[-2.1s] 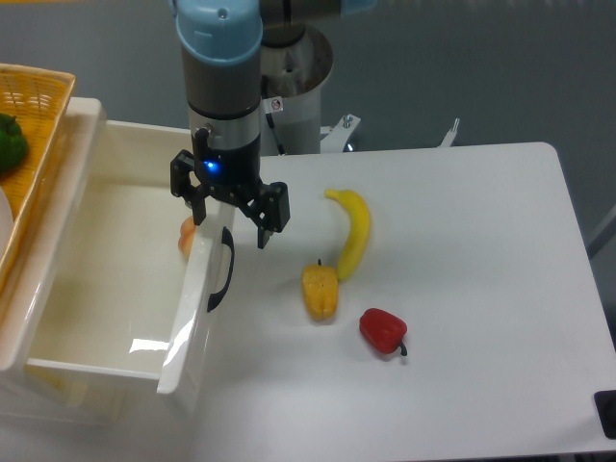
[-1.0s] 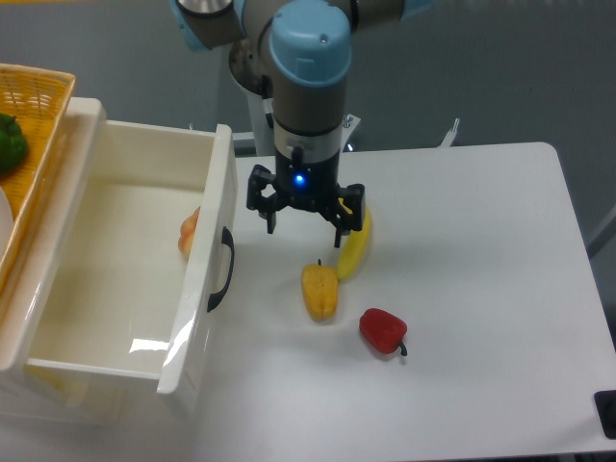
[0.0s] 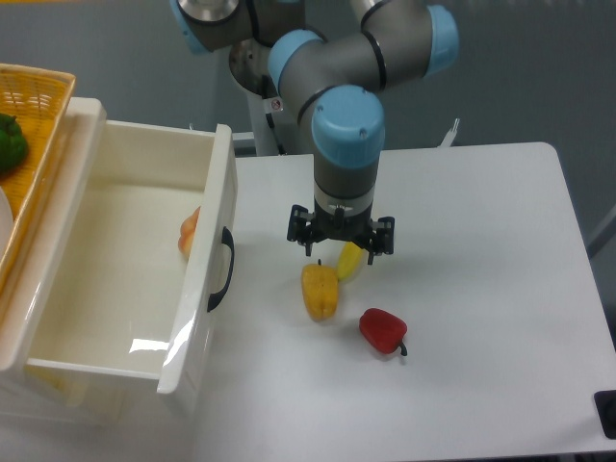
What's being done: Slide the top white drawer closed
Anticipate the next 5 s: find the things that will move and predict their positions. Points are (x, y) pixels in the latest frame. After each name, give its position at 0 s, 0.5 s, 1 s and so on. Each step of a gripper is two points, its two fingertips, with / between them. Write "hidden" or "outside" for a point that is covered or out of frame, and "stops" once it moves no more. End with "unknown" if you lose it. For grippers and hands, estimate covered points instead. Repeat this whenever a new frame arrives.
white drawer with black handle: (132, 258) (132, 258) (132, 258) (130, 258) (123, 258) (116, 257) (112, 256) stops
orange bread roll: (196, 235) (196, 235) (196, 235) (194, 235) (186, 235) (176, 236) (171, 236) stops
white drawer cabinet: (56, 269) (56, 269) (56, 269) (54, 269) (51, 269) (47, 268) stops
gripper: (367, 255)/(311, 248) (351, 271)/(297, 263) (322, 281)/(269, 271) (306, 285)/(252, 274) (296, 286)/(242, 274) (284, 285)/(230, 272) (276, 285)/(222, 271) (271, 282)/(217, 267) (312, 293)/(256, 282) (303, 303)/(250, 291) (282, 301)/(231, 288)

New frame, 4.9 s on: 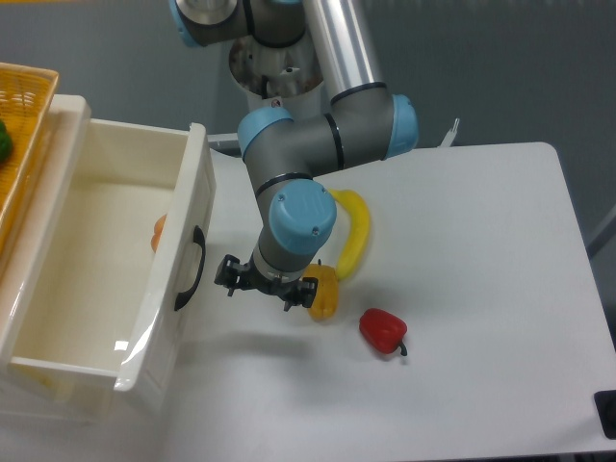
white drawer with black handle: (111, 256) (111, 256) (107, 256) (97, 254) (88, 253) (78, 251) (68, 249) (61, 249) stops
orange bread roll: (169, 236) (169, 236) (165, 235) (148, 232) hidden hidden hidden hidden hidden hidden hidden
gripper: (283, 301)/(232, 288) (273, 302)/(222, 287) (265, 302)/(214, 286) (251, 299)/(199, 282) (238, 298)/(186, 279) (219, 297)/(167, 276) (198, 295)/(148, 271) (186, 293)/(136, 268) (181, 292)/(131, 267) (234, 298)/(182, 275) (327, 283)/(278, 258)

